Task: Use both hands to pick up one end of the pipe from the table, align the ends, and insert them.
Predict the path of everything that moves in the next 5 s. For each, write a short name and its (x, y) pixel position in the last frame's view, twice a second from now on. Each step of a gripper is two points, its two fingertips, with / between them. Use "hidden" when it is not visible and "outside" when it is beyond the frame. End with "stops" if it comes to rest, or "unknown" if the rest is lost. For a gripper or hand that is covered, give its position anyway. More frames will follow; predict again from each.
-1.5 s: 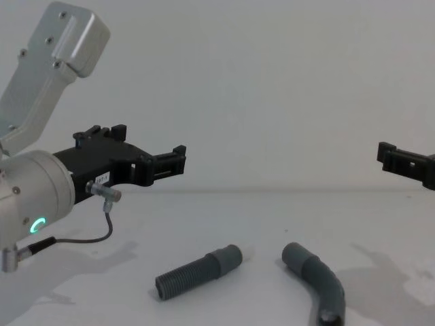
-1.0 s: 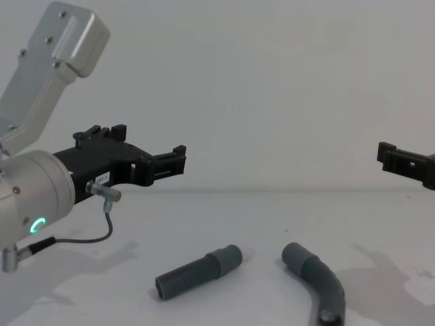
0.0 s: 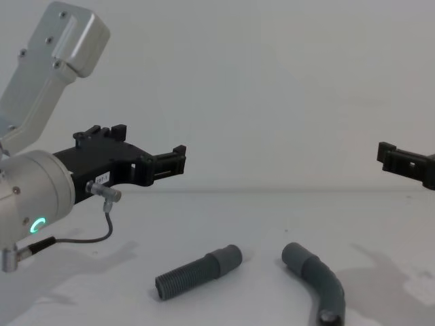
robot's left gripper: (124, 129)/(181, 151) (124, 129)/(181, 151) (124, 129)/(181, 151) (124, 129)/(181, 151) (124, 129)/(181, 151) (124, 129)/(181, 151) (136, 130)/(191, 152) (167, 155)/(216, 175) (179, 203)/(222, 224) (175, 232)/(214, 258) (183, 233)/(220, 261)
robot's right gripper: (381, 150)/outside (381, 150)/outside (381, 150)/outside (381, 150)/outside (381, 150)/outside (381, 150)/outside (378, 150)/outside (368, 168)/(432, 161) (352, 194)/(418, 187) (313, 214)/(377, 203) (292, 250)/(352, 234)

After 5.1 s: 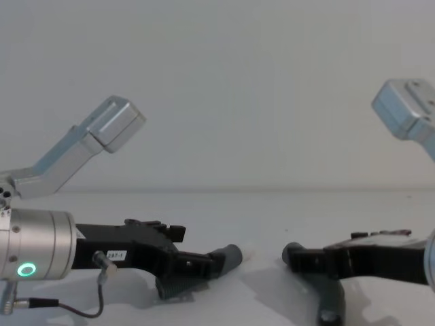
straight gray hose with white connector: (203, 271) (203, 271) (203, 271) (203, 271) (203, 271) (203, 271) (203, 271) (203, 271) (203, 267) (203, 261) (209, 236)
curved gray hose: (319, 280) (319, 280) (319, 280) (320, 280) (321, 281) (321, 281) (321, 281) (321, 281) (321, 278) (322, 273) (331, 241)
robot's left gripper: (185, 231)/(222, 260) (189, 229)/(226, 259) (188, 236)/(226, 265) (188, 239)/(226, 269) (188, 240)/(226, 270) (188, 243)/(226, 272) (187, 249)/(225, 278) (190, 254)/(219, 276) (197, 261)/(209, 270) (196, 259)/(208, 268) (200, 230)/(211, 241)
robot's right gripper: (291, 256)/(351, 240) (289, 284)/(348, 264) (289, 289)/(346, 266) (299, 285)/(334, 270) (311, 280)/(326, 274) (311, 280)/(326, 274) (311, 280)/(326, 274) (311, 280)/(326, 274) (311, 280)/(326, 274) (311, 277)/(326, 271) (319, 240)/(334, 232)

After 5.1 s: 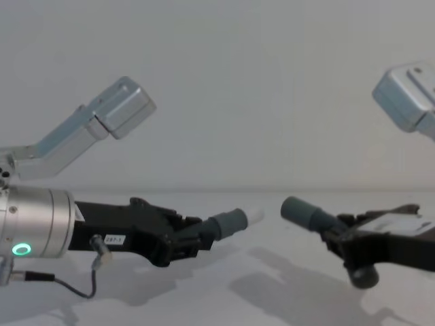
straight gray hose with white connector: (211, 230) (215, 213) (220, 196) stops
curved gray hose: (333, 233) (342, 213) (350, 193) (365, 209) (376, 208) (381, 181) (363, 184) (349, 182) (345, 186) (341, 186) (334, 184)
robot's left gripper: (201, 225)/(212, 237) (207, 201)/(214, 217) (210, 186)/(214, 206) (210, 184)/(212, 205) stops
robot's right gripper: (323, 231)/(338, 223) (341, 199)/(355, 188) (344, 200)/(354, 183) (360, 228)/(364, 208) (388, 221)/(391, 200) (381, 190)/(385, 170) (364, 193)/(367, 173) (347, 186)/(350, 166) (345, 199)/(347, 179) (341, 189)/(344, 169) (330, 191)/(333, 171)

